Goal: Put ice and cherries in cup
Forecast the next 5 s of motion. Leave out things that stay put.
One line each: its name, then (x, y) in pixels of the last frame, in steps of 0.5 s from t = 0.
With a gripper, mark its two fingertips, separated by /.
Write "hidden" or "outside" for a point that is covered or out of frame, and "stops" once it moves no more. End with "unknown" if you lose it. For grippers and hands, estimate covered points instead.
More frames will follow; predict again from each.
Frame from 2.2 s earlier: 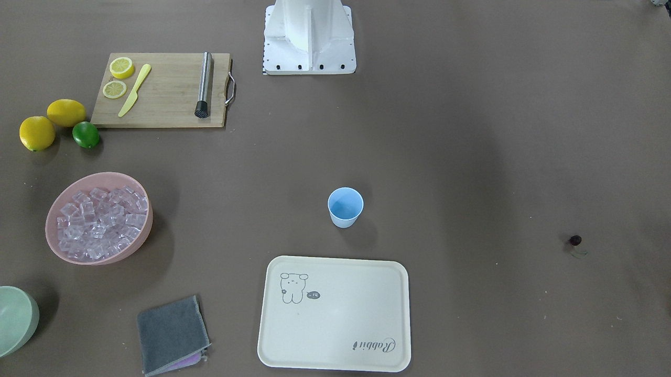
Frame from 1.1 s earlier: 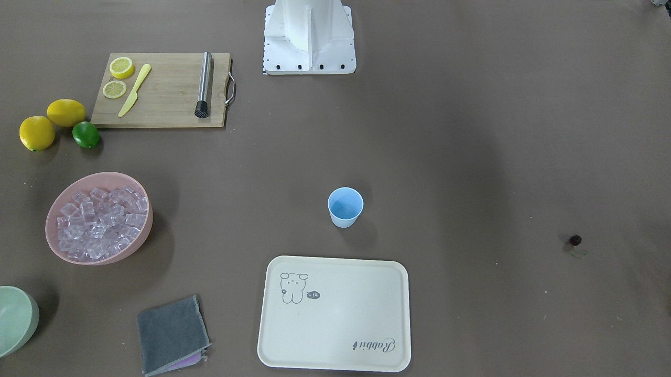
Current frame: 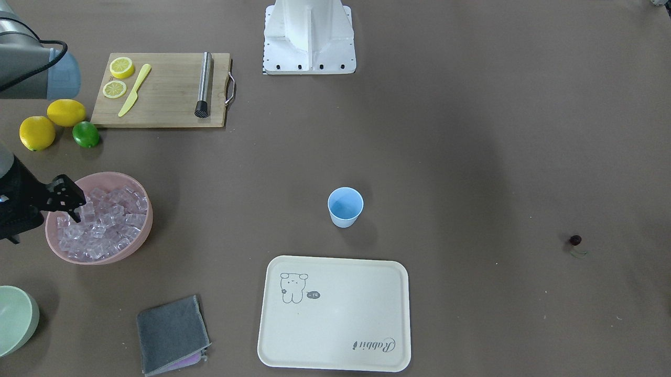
clear ice cube: (88, 212) (88, 212) (88, 212) (88, 212) (88, 213) (88, 213) (81, 219) (97, 222) (147, 221) (204, 219) (282, 216)
robot's right gripper: (75, 221)/(19, 241) (99, 215)/(50, 233) (99, 208)/(52, 225) (104, 207)/(63, 222) (105, 206)/(72, 219) (99, 209)/(79, 217) (87, 217)/(75, 221) (83, 228)/(70, 232) (121, 235)/(106, 241) (224, 223)/(210, 229) (302, 217)/(291, 222)

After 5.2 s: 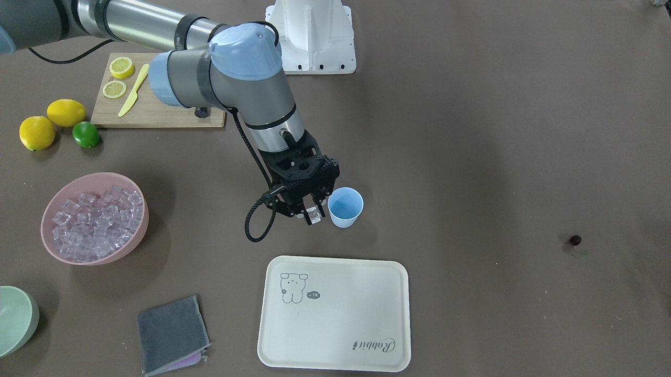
clear ice cube: (313, 215) (335, 208) (347, 204) (348, 205) (343, 209) stops
robot's right gripper: (322, 217)/(312, 223) (344, 211)/(334, 218) (356, 204)/(348, 210) (366, 193)/(339, 213) (318, 204)/(279, 231) (173, 221)/(122, 247) (104, 232)/(47, 253) (109, 231)/(56, 249) (110, 228)/(59, 245) (114, 229)/(65, 242) (114, 232)/(82, 241)

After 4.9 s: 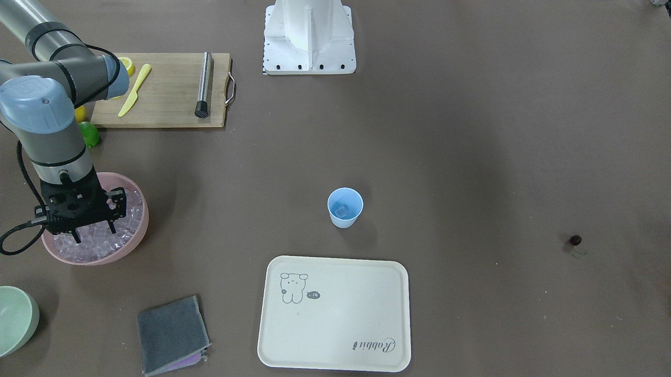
robot's right gripper: (113, 232)/(81, 241) (114, 233)/(83, 242) (112, 235)/(89, 242) (101, 237)/(101, 237) (87, 239)/(87, 239) (103, 238)/(81, 245) (121, 242)/(76, 256) (120, 243)/(81, 255) (119, 241)/(84, 252) (119, 238)/(87, 249) (120, 238)/(90, 249)

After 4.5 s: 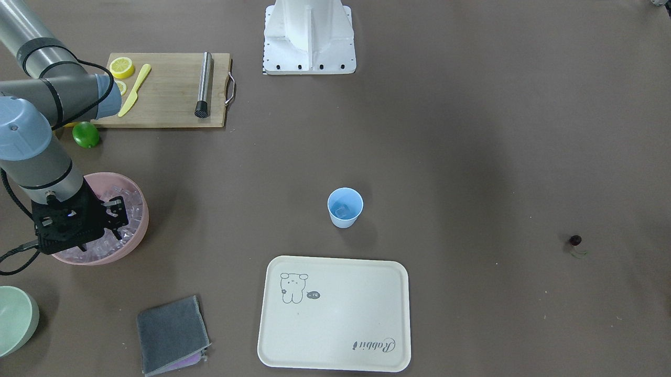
clear ice cube: (102, 245) (102, 245) (102, 245) (102, 245) (102, 245) (100, 246) (112, 248) (169, 252) (227, 257) (281, 239) (336, 215)
robot's right gripper: (120, 238)/(87, 249) (120, 239)/(90, 249) (117, 239)/(88, 249) (115, 240)/(90, 248) (112, 242)/(94, 248) (108, 243)/(96, 247) (97, 241)/(85, 245) (111, 238)/(97, 243) (219, 248)/(206, 254) (303, 246)/(293, 253) (344, 211)/(336, 217)

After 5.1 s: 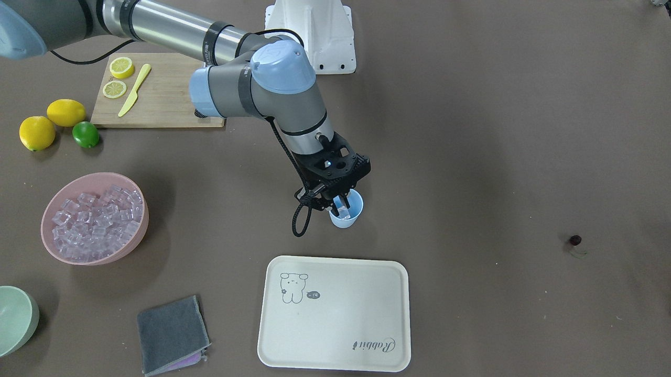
robot's right gripper: (347, 207)/(338, 213) (352, 195)/(345, 201) (355, 192)/(326, 214) (296, 210)/(252, 236) (180, 199)/(126, 217) (126, 202)/(73, 211) (123, 201)/(73, 206) (123, 205)/(76, 208) (117, 209)/(83, 211) (121, 216)/(87, 219) (116, 223)/(104, 225)

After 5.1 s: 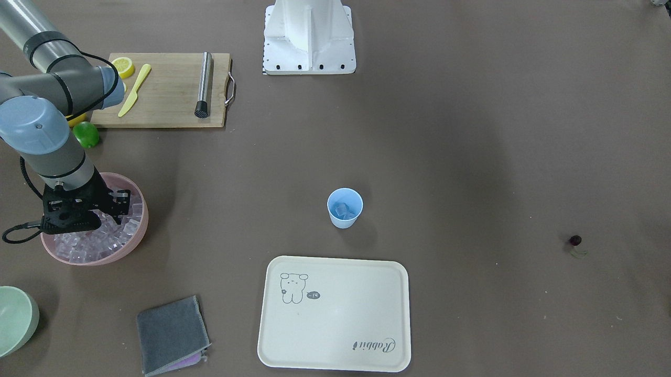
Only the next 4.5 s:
clear ice cube: (107, 223) (90, 226) (108, 237) (196, 253) (291, 240) (338, 216) (346, 211) stops
robot's right gripper: (114, 223)/(102, 225) (87, 220)/(74, 221) (109, 232)/(95, 235) (209, 248)/(195, 253) (314, 226)/(303, 231) (346, 210)/(337, 216) (351, 199)/(343, 204) (350, 199)/(333, 210) (336, 207)/(297, 232) (241, 243)/(191, 270)

